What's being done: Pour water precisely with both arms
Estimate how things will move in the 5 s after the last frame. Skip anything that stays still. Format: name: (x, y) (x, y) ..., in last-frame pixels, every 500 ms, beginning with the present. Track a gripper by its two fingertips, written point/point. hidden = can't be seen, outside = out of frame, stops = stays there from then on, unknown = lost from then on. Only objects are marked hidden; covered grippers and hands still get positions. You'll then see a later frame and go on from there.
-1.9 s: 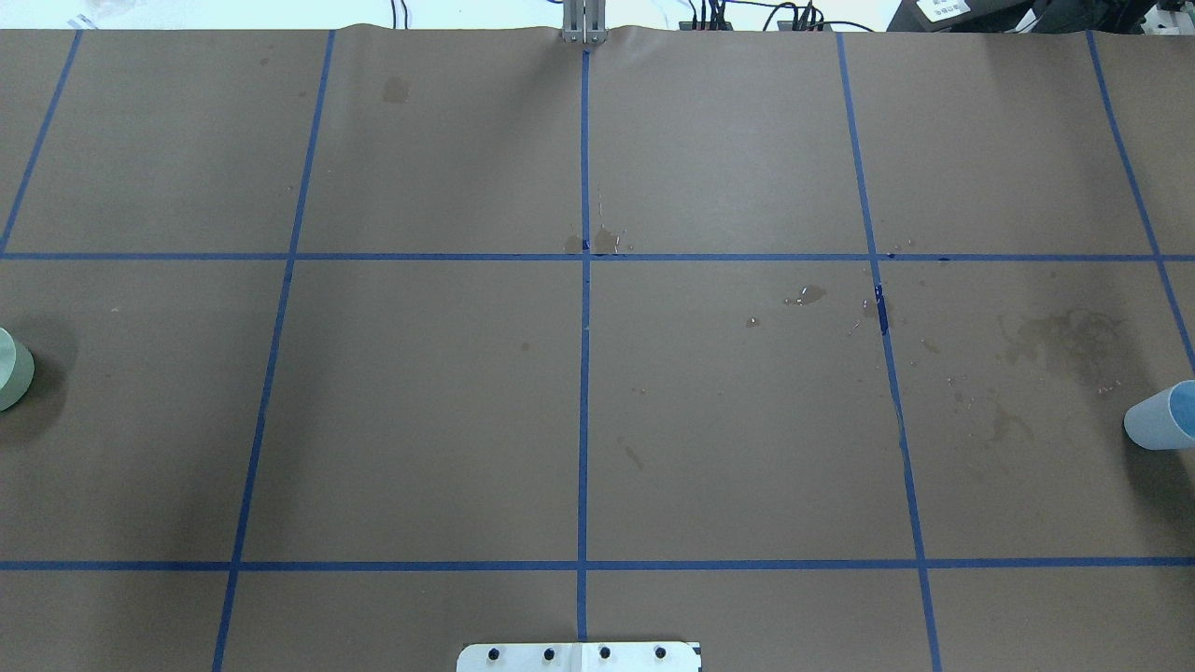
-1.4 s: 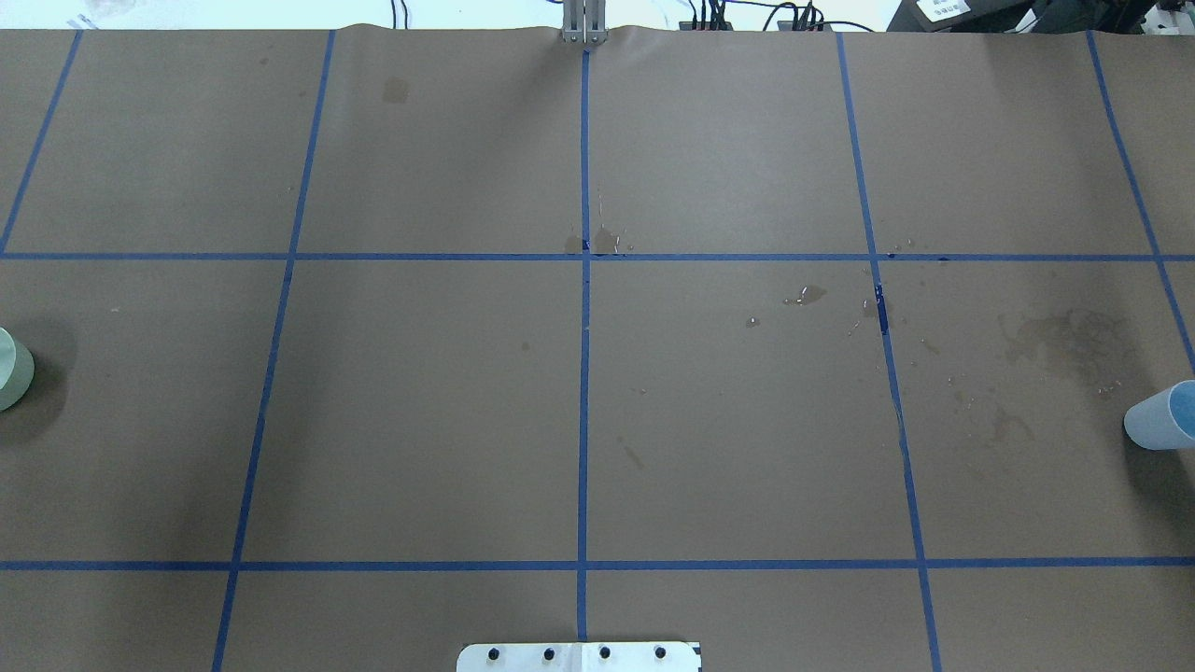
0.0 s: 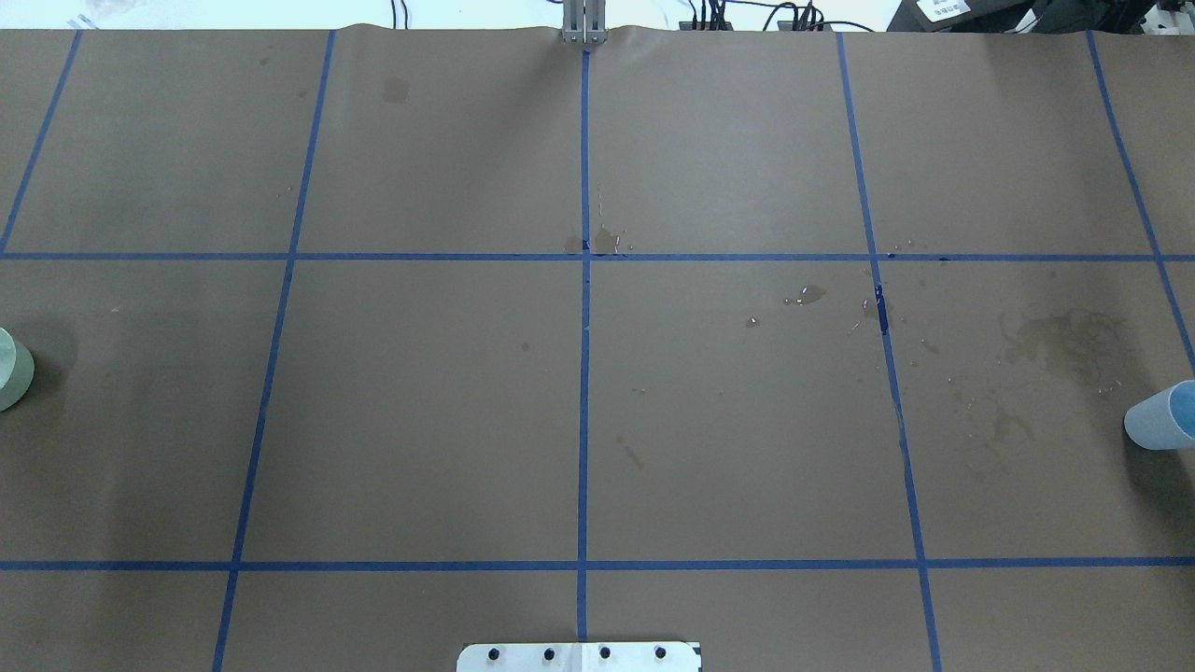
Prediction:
pale green bowl: (0, 370) (0, 370) (0, 370) (0, 370) (26, 335) (124, 228) (379, 248) (468, 281) (537, 317) (579, 338) (579, 338)
robot's left gripper: outside outside outside outside outside (83, 242)/(85, 242) (338, 259)/(339, 258) (486, 323)/(488, 322) (537, 353)/(539, 352) (528, 350)/(563, 331) (480, 280)/(546, 240)

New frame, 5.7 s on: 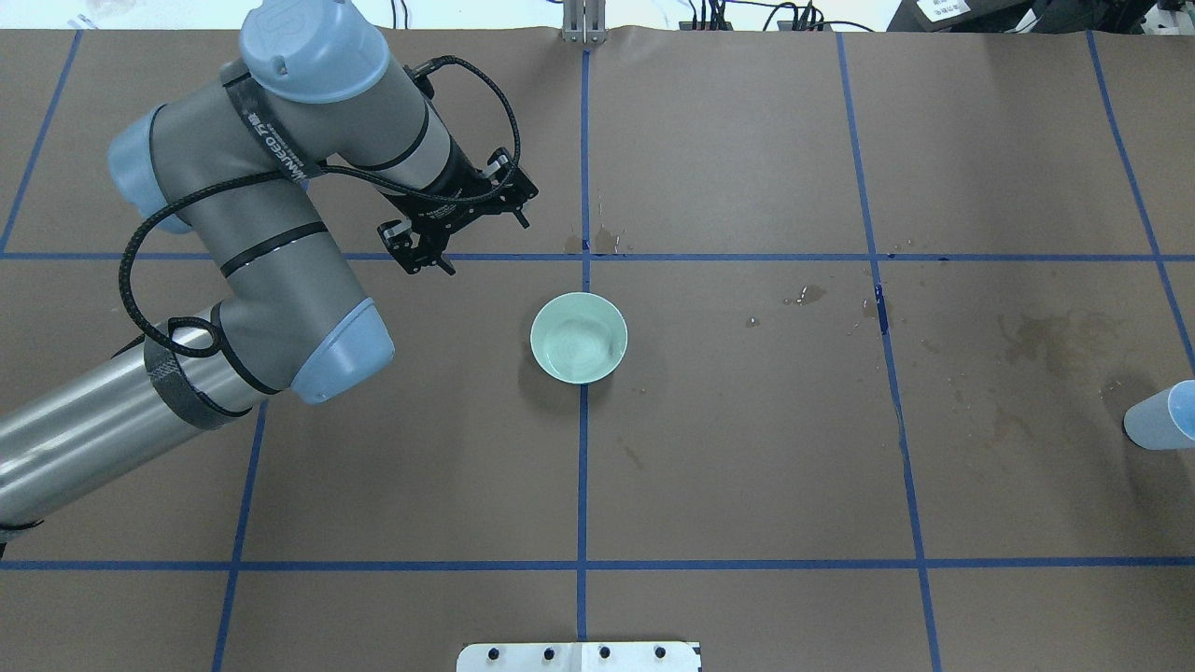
robot's right gripper: outside outside outside outside (1164, 383)/outside (1131, 388)/outside (1140, 399)/outside (1136, 407)/(1193, 471) (1135, 409)/(1192, 471) (1143, 398)/outside (1153, 386)/outside

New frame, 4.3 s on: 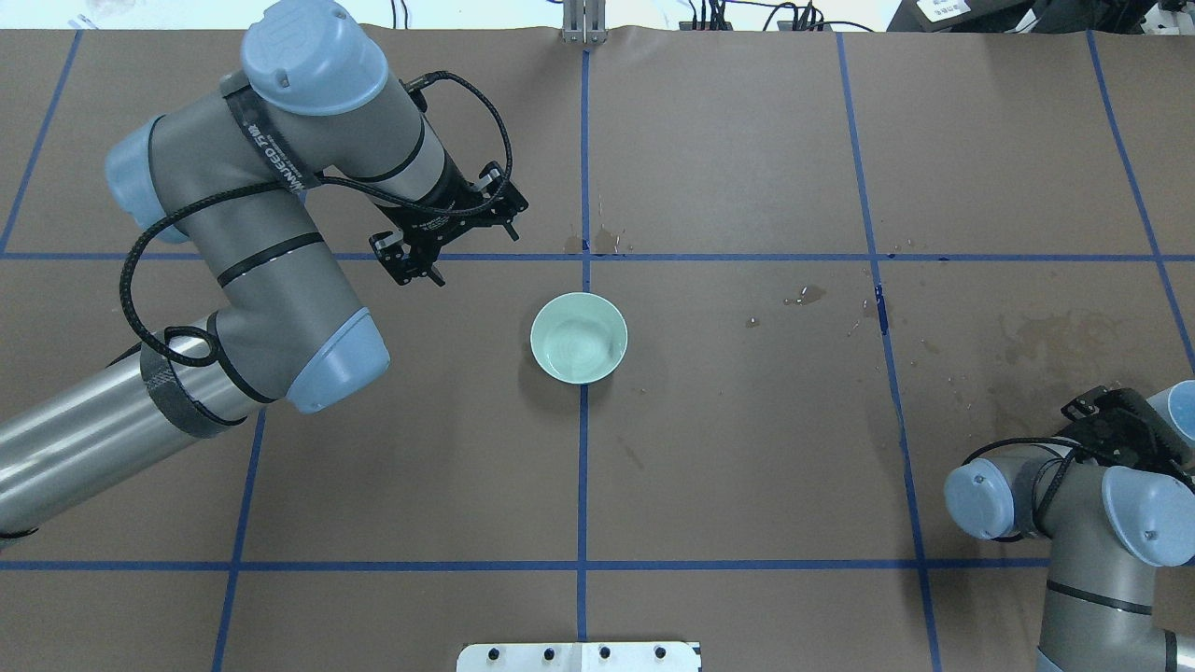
light blue cup: (1167, 416) (1167, 416) (1167, 416) (1174, 408) (1184, 380) (1173, 275) (1162, 171) (1080, 135) (954, 143) (831, 158) (734, 229)
robot's left gripper: (443, 276)/(510, 236) (442, 277)/(508, 237) (443, 277)/(510, 237) (445, 276)/(512, 236) (446, 275)/(514, 235) (445, 270)/(513, 230) (400, 228)/(478, 197) (329, 204)/(411, 183) (301, 198)/(383, 178) (258, 183)/(342, 166) (193, 170)/(279, 158)
robot's right gripper: (1139, 405)/outside (1150, 388)/outside (1158, 386)/outside (1161, 386)/outside (1176, 366)/outside (1190, 271)/outside (1154, 161)/outside (1030, 106)/(1095, 116) (895, 116)/(956, 113) (776, 187)/(828, 161) (679, 261)/(726, 229)

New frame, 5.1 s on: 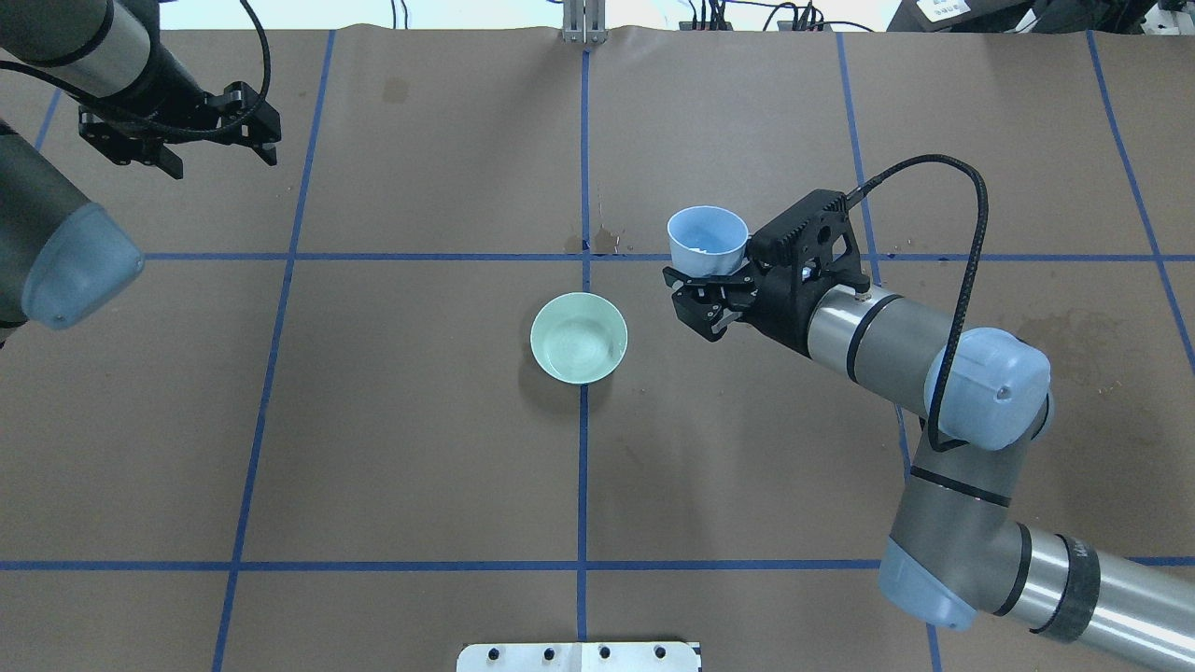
light blue cup: (708, 248) (668, 309) (633, 335) (610, 352) (617, 367) (620, 371) (622, 373) (624, 375) (636, 373) (624, 365) (610, 357)
robot's left gripper: (183, 170)/(270, 158) (163, 173)/(250, 162) (140, 170)/(228, 162) (119, 165)/(208, 158) (111, 170)/(200, 163) (108, 174)/(197, 167) (104, 178)/(193, 171) stops
robot's right gripper: (664, 274)/(710, 241) (629, 340)/(671, 303) (603, 362)/(644, 322) (587, 383)/(626, 342) (601, 402)/(637, 361) (602, 402)/(638, 361) (606, 400)/(641, 357) (610, 401)/(645, 357) (621, 402)/(654, 357) (607, 395)/(640, 350) (584, 380)/(622, 340)

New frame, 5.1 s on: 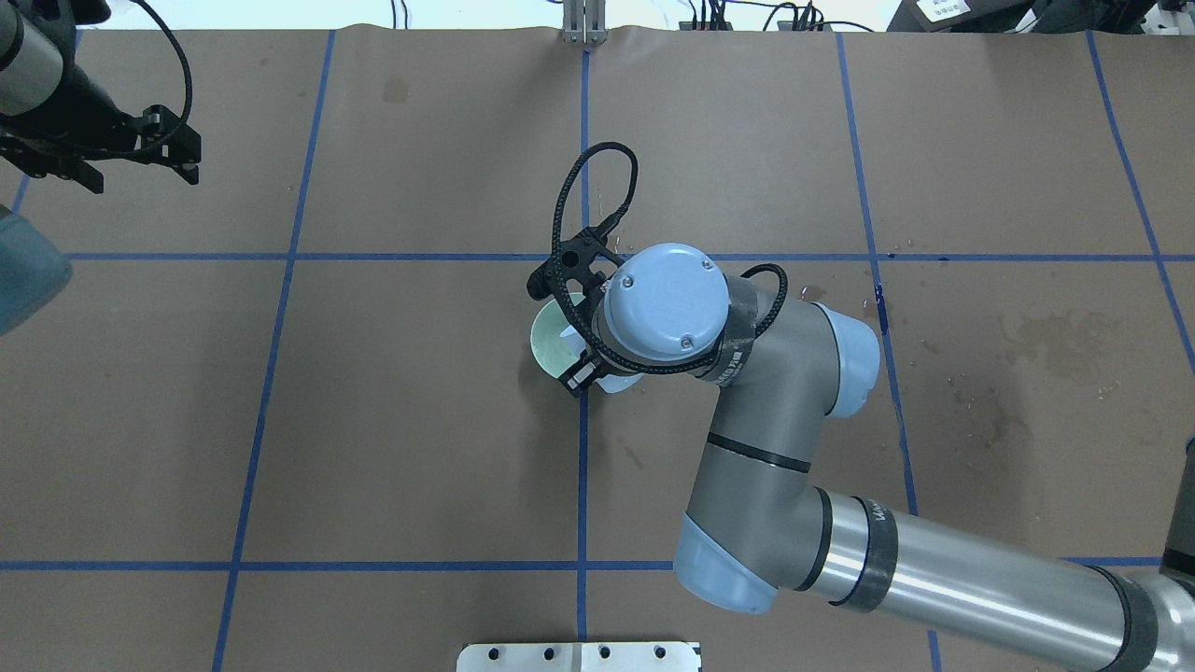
light blue cup: (607, 355) (660, 267) (811, 183) (949, 146) hidden hidden hidden hidden (1193, 416) hidden hidden
robot's left gripper: (102, 184)/(191, 177) (101, 180)/(191, 173) (92, 183)/(184, 175) (80, 185)/(176, 177) stops
robot's right gripper: (582, 370)/(623, 333) (626, 284)/(680, 258) (762, 196)/(824, 193) (904, 147)/(967, 162) (1119, 176)/(1185, 201) outside outside (1184, 346)/outside outside outside outside

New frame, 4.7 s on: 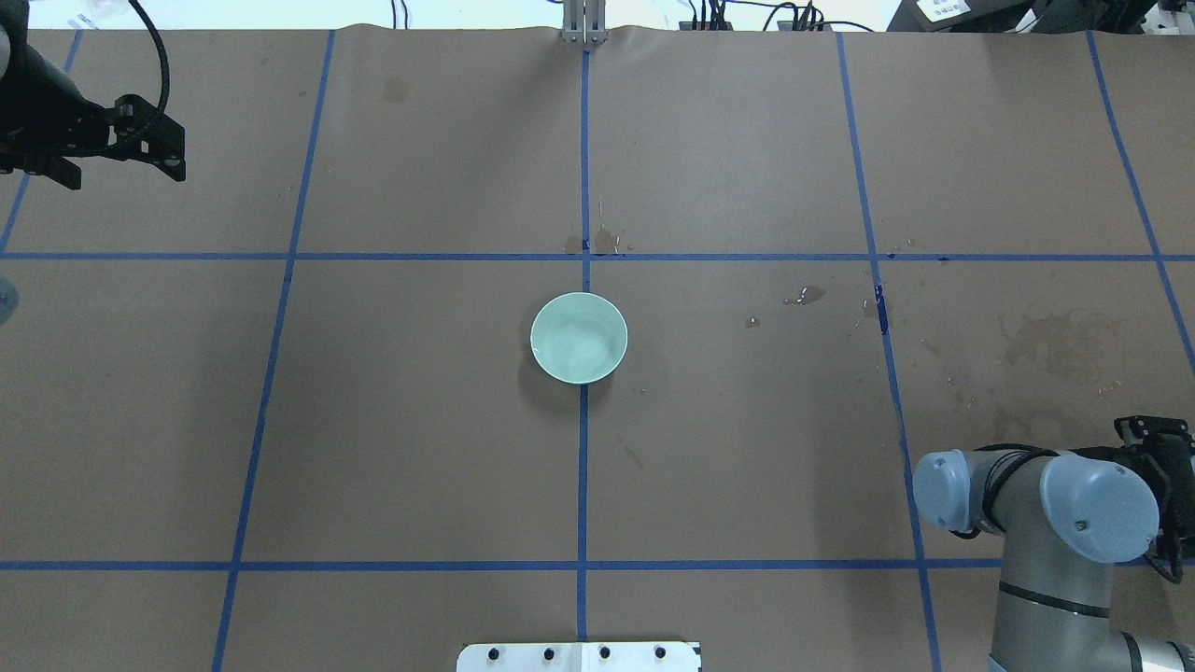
robot's right gripper: outside (1192, 477)/outside (1171, 480)/outside (1163, 481)/(1192, 538) (1167, 481)/outside (1163, 479)/(1192, 535) (1161, 476)/(1193, 538) (1158, 470)/(1193, 544) (1185, 470)/outside outside outside

